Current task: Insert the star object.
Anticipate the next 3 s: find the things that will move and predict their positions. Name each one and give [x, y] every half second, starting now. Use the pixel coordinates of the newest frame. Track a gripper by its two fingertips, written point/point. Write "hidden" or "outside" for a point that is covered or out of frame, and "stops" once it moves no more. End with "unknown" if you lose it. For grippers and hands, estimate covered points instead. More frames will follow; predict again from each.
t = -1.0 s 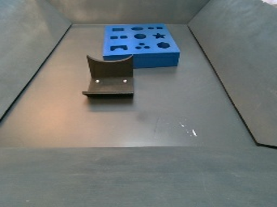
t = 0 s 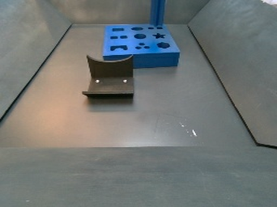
blue star-shaped peg: [158, 9] [159, 18] [160, 20] [161, 21] [162, 23] [162, 25] [162, 27]
robot gripper: outside [155, 7]/[167, 10] [155, 10]/[167, 13] [157, 11]/[169, 14] [158, 14]/[169, 17] [158, 17]/[169, 20] [158, 19]/[169, 22]

